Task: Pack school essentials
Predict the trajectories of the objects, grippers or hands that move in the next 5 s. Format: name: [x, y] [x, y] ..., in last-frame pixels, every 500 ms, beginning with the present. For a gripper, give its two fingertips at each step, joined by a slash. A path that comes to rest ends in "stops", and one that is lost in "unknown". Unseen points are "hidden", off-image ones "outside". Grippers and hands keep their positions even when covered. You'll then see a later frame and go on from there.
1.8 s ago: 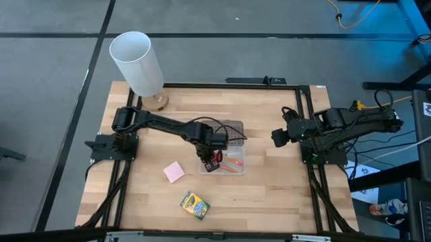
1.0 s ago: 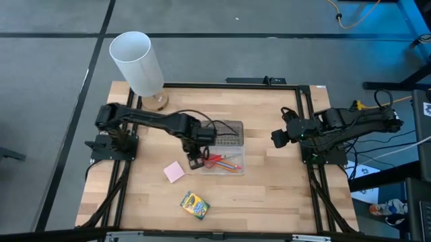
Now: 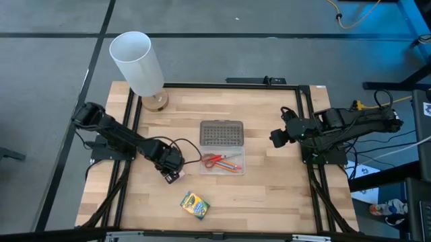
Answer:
pink sticky note pad: [174, 172] [187, 179] [196, 184] [203, 185] [205, 186] [205, 186] [205, 186] [205, 186] [207, 186] [228, 192] [244, 196]
yellow and green crayon box: [195, 205] [197, 208] [198, 211] [201, 215] stops
robot's left gripper: [166, 169]/[168, 172] [180, 176]/[182, 179] [194, 186]/[196, 188] [207, 184]/[209, 186] [200, 173]/[201, 176] [175, 158]/[176, 161] [168, 155]/[169, 158] [169, 154]/[169, 157] [166, 141]/[166, 144] stops
robot's right gripper: [270, 139]/[275, 137] [270, 139]/[275, 137] [270, 141]/[275, 138] [270, 143]/[275, 140] [269, 146]/[273, 143] [249, 171]/[252, 167] [211, 197]/[214, 193] [202, 193]/[207, 189] [204, 191]/[209, 189] [234, 196]/[239, 195] [261, 200]/[266, 198]

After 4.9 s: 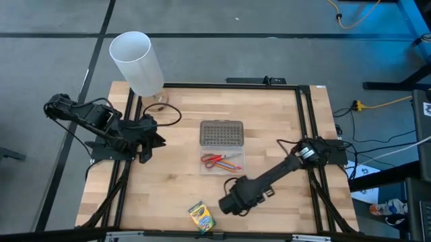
robot's left gripper: [166, 142]/[166, 145] [165, 143]/[165, 146] [181, 159]/[181, 162] [212, 179]/[211, 182] [225, 188]/[225, 191] [237, 188]/[237, 194] [247, 189]/[247, 195] [245, 192]/[245, 198] [237, 193]/[238, 199] [233, 192]/[234, 198] [236, 190]/[236, 195]
robot's right gripper: [254, 203]/[258, 201] [259, 205]/[264, 205] [253, 210]/[258, 210] [275, 201]/[279, 200] [280, 202]/[283, 200] [276, 201]/[278, 200] [278, 202]/[280, 200] [275, 197]/[281, 194] [266, 196]/[272, 193] [253, 196]/[259, 193] [251, 197]/[257, 193]

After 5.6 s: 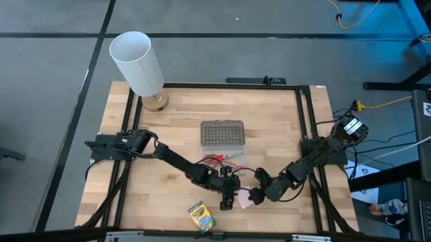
pink sticky note pad: [246, 198] [245, 198] [244, 200] [244, 203] [245, 204] [246, 205] [245, 207] [238, 196] [230, 181] [221, 167] [218, 170]
robot's left gripper: [237, 189]/[238, 195] [237, 189]/[238, 195] [240, 195]/[241, 200] [233, 197]/[233, 202] [231, 198]/[231, 204] [235, 202]/[235, 205] [237, 200]/[237, 204] [228, 194]/[228, 198] [209, 167]/[210, 171] [201, 157]/[202, 161] [198, 158]/[199, 161]
robot's right gripper: [249, 198]/[254, 195] [250, 196]/[252, 195] [251, 201]/[251, 201] [253, 204]/[254, 204] [252, 202]/[255, 200] [250, 201]/[254, 199] [248, 205]/[251, 203] [248, 203]/[248, 203] [237, 184]/[237, 184] [229, 166]/[231, 165] [224, 160]/[226, 159]

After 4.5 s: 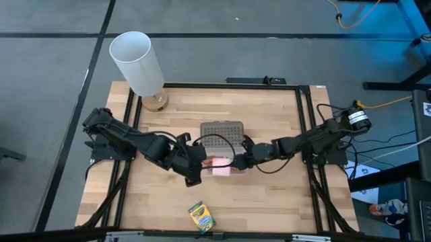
yellow and green crayon box: [202, 217] [202, 217] [202, 217] [202, 217] [202, 217] [202, 217] [202, 217] [210, 210] [229, 194] [234, 189] [234, 189]
robot's left gripper: [201, 157]/[202, 161] [198, 158]/[199, 161] [197, 159]/[198, 163] [195, 157]/[196, 161] [194, 157]/[195, 161] [193, 161]/[194, 164] [183, 219]/[184, 222] [203, 221]/[204, 222] [233, 200]/[233, 200] [216, 192]/[216, 192] [211, 197]/[211, 197]
robot's right gripper: [229, 166]/[231, 165] [224, 160]/[226, 159] [222, 184]/[223, 179] [218, 193]/[219, 188] [216, 180]/[218, 175] [215, 182]/[217, 177] [241, 197]/[242, 191] [258, 181]/[260, 175] [270, 175]/[273, 170] [280, 193]/[283, 189] [244, 194]/[246, 191]

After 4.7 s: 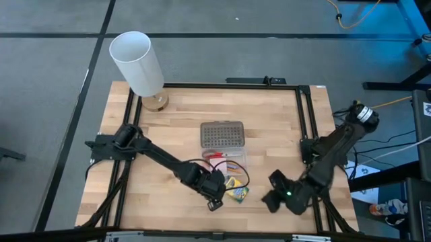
yellow and green crayon box: [234, 189] [234, 189] [235, 190] [238, 193] [240, 197] stops
robot's left gripper: [214, 193]/[214, 193] [208, 200]/[208, 200] [189, 191]/[189, 191] [190, 181]/[190, 181] [190, 181]/[190, 181] [194, 185]/[194, 185] [201, 194]/[201, 194] stops
robot's right gripper: [263, 200]/[266, 197] [238, 192]/[241, 189] [234, 191]/[236, 186] [240, 196]/[241, 190] [245, 202]/[243, 196] [268, 190]/[269, 185] [264, 196]/[265, 193] [263, 196]/[266, 191] [257, 191]/[261, 181] [257, 205]/[254, 190] [251, 207]/[247, 192]

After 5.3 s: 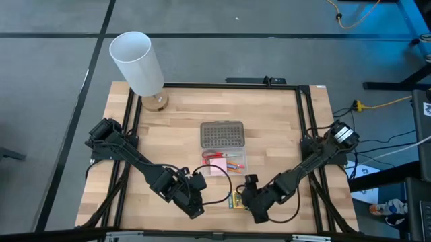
yellow and green crayon box: [242, 199] [242, 199] [242, 199] [241, 195] [240, 192] [238, 192] [236, 191] [237, 197] [237, 203] [237, 207] [238, 210]
robot's right gripper: [246, 209]/[243, 193] [246, 207]/[244, 191] [248, 211]/[246, 196] [246, 204]/[245, 189] [244, 199]/[243, 184] [242, 198]/[241, 184] [240, 199]/[239, 187] [239, 206]/[238, 198] [241, 208]/[241, 204] [241, 211]/[240, 208] [252, 209]/[252, 206]

